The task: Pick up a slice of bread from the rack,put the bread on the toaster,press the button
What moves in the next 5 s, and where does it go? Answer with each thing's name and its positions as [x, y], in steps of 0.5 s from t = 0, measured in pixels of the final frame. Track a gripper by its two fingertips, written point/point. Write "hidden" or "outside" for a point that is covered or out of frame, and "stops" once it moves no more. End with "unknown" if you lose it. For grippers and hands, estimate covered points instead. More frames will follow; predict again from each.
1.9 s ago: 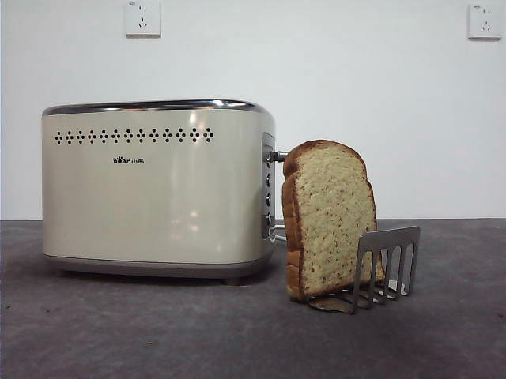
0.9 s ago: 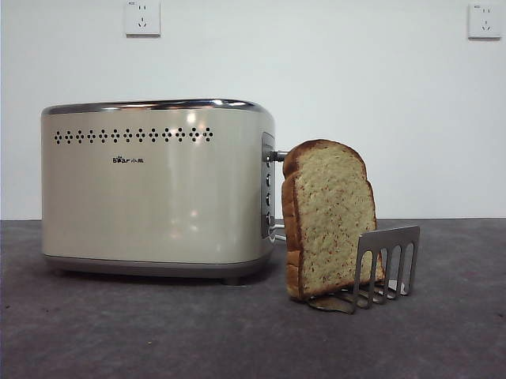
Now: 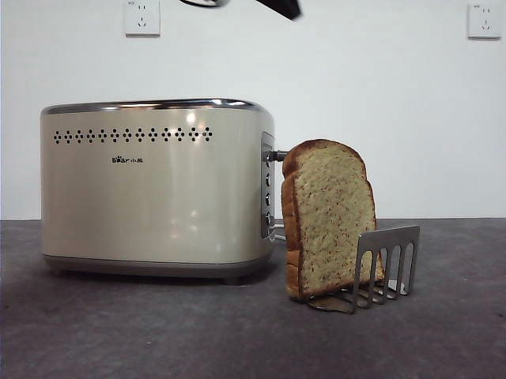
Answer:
slice of bread: [330, 220] [330, 220] [330, 220] [330, 220] [336, 218] [348, 169] hidden hidden hidden [128, 20] [146, 54]
left gripper: [296, 17]/[340, 0] [337, 77]/[384, 41] [331, 129]/[384, 103] [327, 159]/[375, 141] [339, 156]/[359, 153] [347, 106]/[359, 106] outside outside outside outside [164, 17]/[161, 15]

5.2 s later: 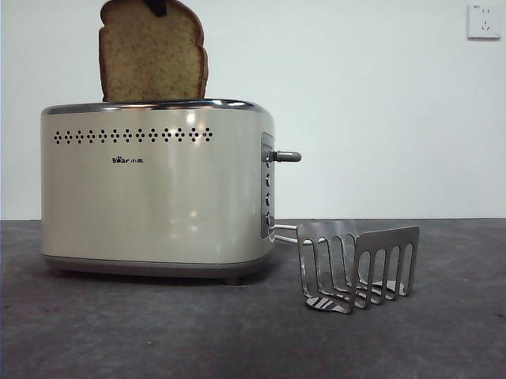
slice of bread: [153, 69] [157, 109] [144, 121] [151, 128] [153, 131] [153, 131] [154, 134] [154, 147] [154, 167] hidden hidden
gray toaster lever: [286, 157] [286, 157] [286, 157] [286, 157] [286, 157] [286, 157] [286, 160] [286, 177] [286, 205] stops
left gripper: [164, 17]/[161, 15] [172, 59]/[169, 60] [177, 53]/[163, 61] outside outside outside outside outside outside outside outside
right gripper: outside outside outside outside outside [322, 73]/[325, 77] [289, 129]/[291, 132] [284, 168]/[287, 171] [283, 196]/[285, 199] [283, 198]/[286, 202] [285, 199]/[288, 202]

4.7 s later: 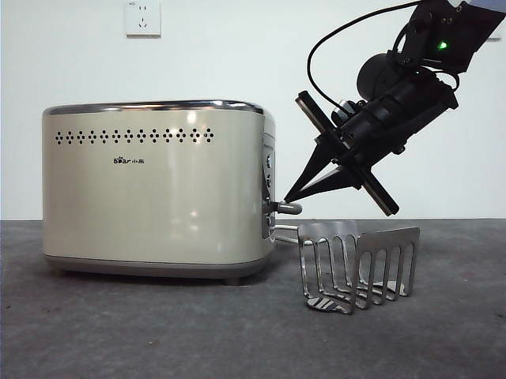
gray toaster lever: [286, 208] [286, 208] [286, 197] [286, 158] stops
right gripper: [284, 199]/[287, 202] [285, 199]/[288, 203] [290, 193]/[293, 196] [309, 134]/[311, 137] outside outside outside outside outside outside outside

